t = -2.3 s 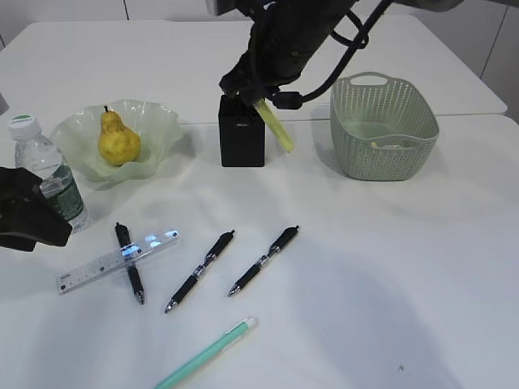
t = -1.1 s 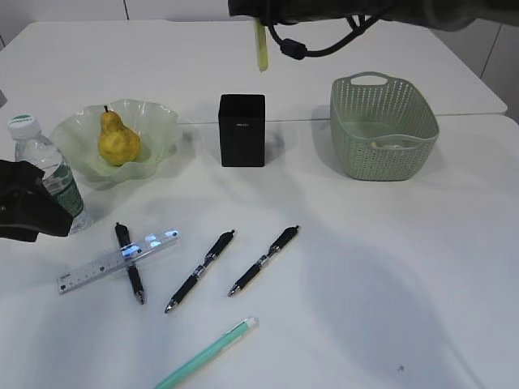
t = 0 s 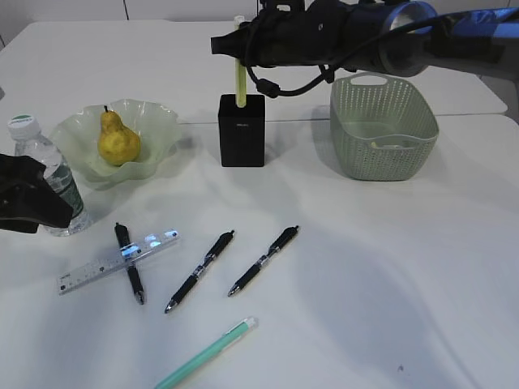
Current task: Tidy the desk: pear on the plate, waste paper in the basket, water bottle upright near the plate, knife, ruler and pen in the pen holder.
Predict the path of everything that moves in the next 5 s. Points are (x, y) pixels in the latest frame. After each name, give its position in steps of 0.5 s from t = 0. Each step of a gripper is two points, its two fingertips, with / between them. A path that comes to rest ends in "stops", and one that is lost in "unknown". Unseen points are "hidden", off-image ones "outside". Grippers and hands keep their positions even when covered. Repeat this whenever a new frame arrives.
yellow pen-shaped knife: (240, 62) (249, 58) (255, 59) (257, 64) (257, 67) (258, 75) (259, 100) (259, 119) stops
robot's right gripper: (236, 49)/(244, 48) (243, 43)/(251, 43) (252, 44)/(259, 43) (252, 50)/(259, 49) (253, 61)/(260, 60) (255, 61)/(263, 60) (251, 62)/(267, 59) (248, 68)/(265, 65) (244, 45)/(261, 40) (248, 26)/(267, 20) (263, 15)/(282, 8)

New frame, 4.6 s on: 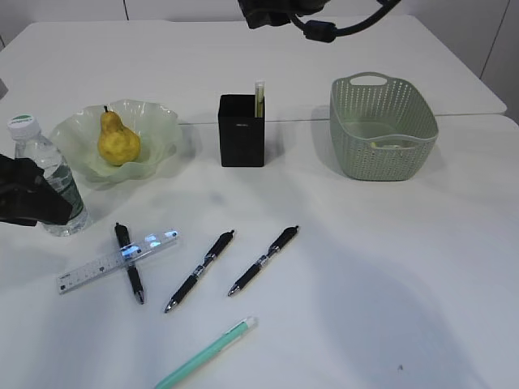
robot's left gripper: (40, 216)/(65, 214) (40, 220)/(64, 220) (54, 223)/(76, 226) (97, 241)/(116, 251) (143, 275)/(159, 293) (158, 295)/(172, 320) (202, 347)/(213, 383) (210, 329)/(222, 363) (216, 297)/(229, 328) (209, 327)/(222, 357) (211, 276)/(225, 303)
robot's right gripper: (251, 23)/(270, 16) (270, 6)/outside outside outside (431, 44)/(455, 30) (494, 143)/(517, 123) (501, 174)/outside outside outside outside outside

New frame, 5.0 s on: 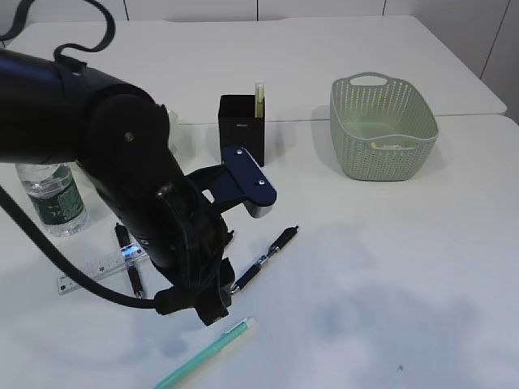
mint green pen-shaped knife: (205, 355) (205, 355) (205, 355) (205, 355) (205, 355) (205, 355) (205, 355) (205, 355) (205, 355) (204, 354) (210, 336)
robot's left gripper: (209, 274)/(222, 302) (190, 281)/(207, 306) (181, 297)/(205, 316) (200, 289)/(224, 309) (211, 318)/(233, 343) (223, 309)/(244, 335) (227, 312)/(248, 338) (227, 309)/(247, 336) (224, 319)/(244, 344) (229, 328)/(237, 339) (231, 330)/(235, 337)

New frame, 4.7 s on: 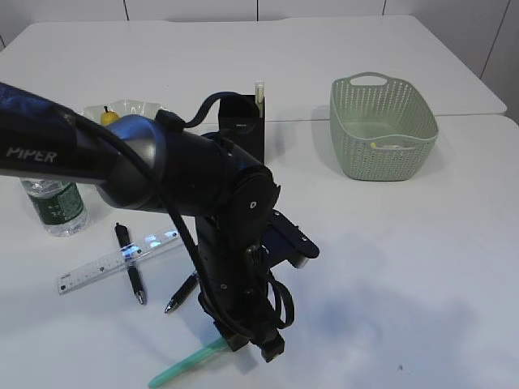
mint green pen-shaped knife: (204, 354) (215, 322) (227, 289) (235, 271) (235, 223) (238, 197) (233, 176) (227, 153) (197, 128) (178, 99) (190, 62)
robot's left gripper: (231, 330)/(236, 337) (230, 328)/(234, 334) (257, 267)/(263, 273) (264, 243)/(270, 249) (256, 197)/(262, 201) (258, 169)/(264, 173) (259, 136)/(265, 140) (243, 121)/(249, 124) (220, 104)/(227, 107) (183, 71)/(190, 73) (197, 32)/(203, 34)

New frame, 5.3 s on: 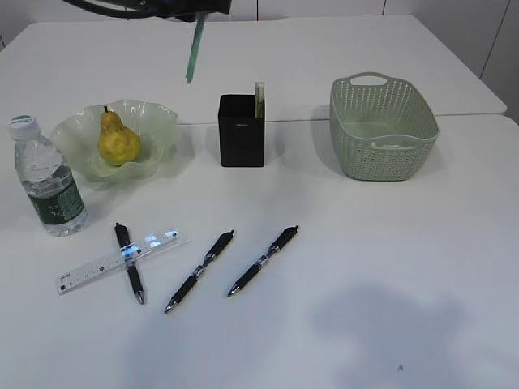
mint green pen-shaped knife: (198, 36) (210, 19) (221, 18) (229, 39) (233, 52) (237, 65) (238, 78) (239, 91) (243, 107) (248, 121) (249, 122)
robot's left gripper: outside/(210, 1) outside outside (229, 5)/(236, 6) (234, 22)/(240, 23) (237, 42)/(243, 43) (239, 59)/(245, 60) (240, 67)/(246, 68) (241, 70)/(248, 72) (238, 74)/(255, 78) (234, 59)/(251, 63)

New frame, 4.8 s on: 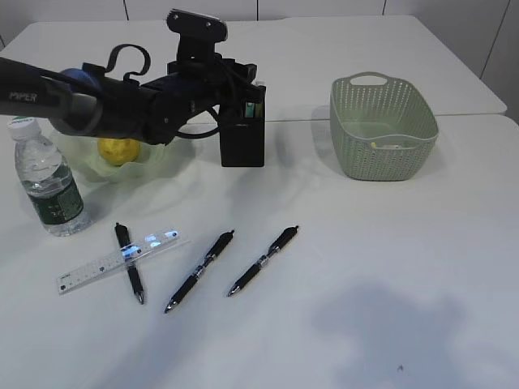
robot's left gripper: (236, 66)/(253, 70) (224, 50)/(242, 54) (197, 75)/(216, 80) (163, 123)/(183, 130) (136, 163)/(153, 174) (137, 170)/(145, 186) (138, 169)/(143, 187) (138, 179)/(144, 203) (124, 181)/(136, 201) (129, 190)/(140, 211) (132, 202)/(143, 227)

